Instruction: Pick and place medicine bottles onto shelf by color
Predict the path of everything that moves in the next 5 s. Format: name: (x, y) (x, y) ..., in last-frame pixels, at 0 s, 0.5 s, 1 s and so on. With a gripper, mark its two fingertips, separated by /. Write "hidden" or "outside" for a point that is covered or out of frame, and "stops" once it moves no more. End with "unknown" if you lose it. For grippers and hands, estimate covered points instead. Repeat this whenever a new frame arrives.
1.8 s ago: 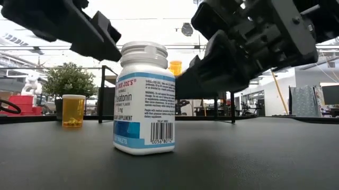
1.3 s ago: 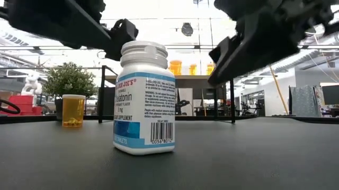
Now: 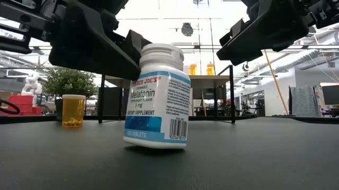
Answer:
white melatonin bottle with blue label: (158, 97) (151, 97) (154, 97) (154, 52) (152, 16) (142, 17) (148, 38) (152, 56) (153, 63) (152, 65) (152, 66)
left gripper: (139, 77)/(156, 51) (117, 85)/(142, 55) (135, 103)/(142, 71) (144, 55)/(145, 42) (149, 16)/(145, 18) (142, 18)/(139, 20) (147, 39)/(143, 40) (152, 57)/(148, 57) (152, 64)/(149, 64) (152, 67)/(148, 66) (151, 68)/(148, 67)
right gripper: (218, 56)/(220, 42) (218, 56)/(220, 42) (218, 56)/(220, 42) (220, 57)/(221, 42) (221, 57)/(222, 42) (223, 57)/(222, 42) (227, 61)/(225, 45) (230, 64)/(227, 47) stops

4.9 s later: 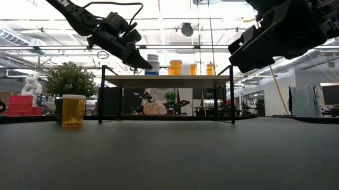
left gripper: (151, 68)/(148, 67) (151, 70)/(147, 69) (151, 69)/(147, 68) (152, 67)/(149, 66) (153, 65)/(149, 65) (150, 66)/(147, 66) (148, 68)/(144, 67) (147, 70)/(142, 69) (136, 62)/(130, 60) (118, 45)/(113, 44) (91, 64)/(86, 60)

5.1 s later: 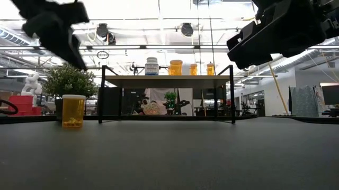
amber pill bottle with white cap: (73, 111) (73, 111) (73, 111) (73, 111) (75, 108) (86, 90) (108, 35) (121, 19) (128, 30) (135, 39) (134, 54)
left gripper: (85, 70)/(81, 64) (72, 91)/(76, 84) (72, 95)/(77, 89) (73, 99)/(78, 93) (75, 99)/(81, 93) (85, 80)/(92, 75) (108, 24)/(110, 23) (120, 10)/(121, 9) (129, 23)/(130, 21) (135, 33)/(138, 31) (133, 48)/(138, 46)
right gripper: (228, 55)/(227, 44) (217, 58)/(221, 44) (217, 58)/(222, 45) (217, 58)/(222, 45) (218, 58)/(222, 45) (218, 58)/(222, 45) (219, 59)/(223, 47) (224, 58)/(225, 46) stops

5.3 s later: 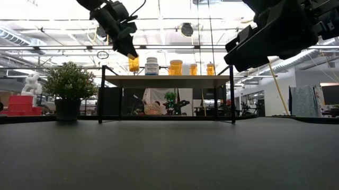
amber pill bottle with white cap: (133, 63) (133, 67) (133, 70) (133, 73) stops
left gripper: (132, 58)/(138, 56) (132, 62)/(138, 61) (132, 66)/(138, 65) (131, 68)/(138, 67) (131, 59)/(138, 58) (121, 47)/(127, 46) (100, 37)/(105, 37) (61, 45)/(66, 41) (22, 53)/(27, 46) (3, 65)/(6, 55) (0, 73)/(4, 64)
right gripper: (225, 59)/(226, 47) (223, 58)/(226, 47) (222, 58)/(227, 46) (221, 58)/(228, 46) (222, 58)/(228, 46) (221, 57)/(228, 46) (220, 57)/(228, 47) (218, 58)/(226, 49) (216, 59)/(225, 51) stops

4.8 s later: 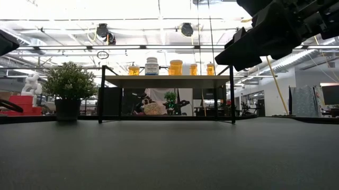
amber pill bottle with white cap: hidden hidden hidden (0, 103) (0, 103) (0, 103) (1, 103) (18, 81) (73, 48) (106, 34) (122, 39)
left gripper: (0, 74)/(0, 63) (0, 72)/(10, 64) (0, 70)/(20, 65) (0, 73)/(23, 70) (0, 83)/(15, 80) (0, 93)/(8, 91) (0, 97)/(5, 94) (8, 70)/(25, 65) (66, 35)/(78, 31) (104, 26)/(110, 22) (122, 35)/(126, 32)
right gripper: (215, 60)/(224, 47) (215, 60)/(224, 47) (214, 60)/(224, 47) (214, 60)/(224, 47) (214, 61)/(224, 47) (214, 61)/(224, 47) (215, 61)/(224, 47) (215, 61)/(224, 47) (215, 61)/(224, 47) (211, 59)/(220, 50) (209, 48)/(215, 41)

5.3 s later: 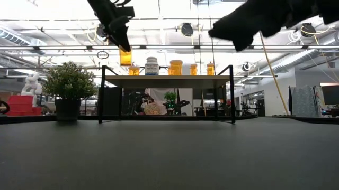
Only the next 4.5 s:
amber pill bottle with white cap: (126, 56) (128, 64) (129, 67) stops
left gripper: (125, 51)/(130, 50) (126, 60)/(133, 59) (126, 65)/(134, 64) (128, 62)/(136, 62) (129, 36)/(135, 33) (123, 14)/(124, 7) (117, 32)/(118, 28) (112, 51)/(113, 48) (105, 58)/(106, 55) (100, 55)/(100, 52)
right gripper: (209, 33)/(214, 25) (219, 9)/(223, 2) (220, 11)/(223, 3) (220, 11)/(224, 3) (222, 4)/(226, 1) outside (242, 15)/(246, 11) (255, 31)/(258, 28) (267, 39)/(270, 36) (273, 37)/(277, 34)

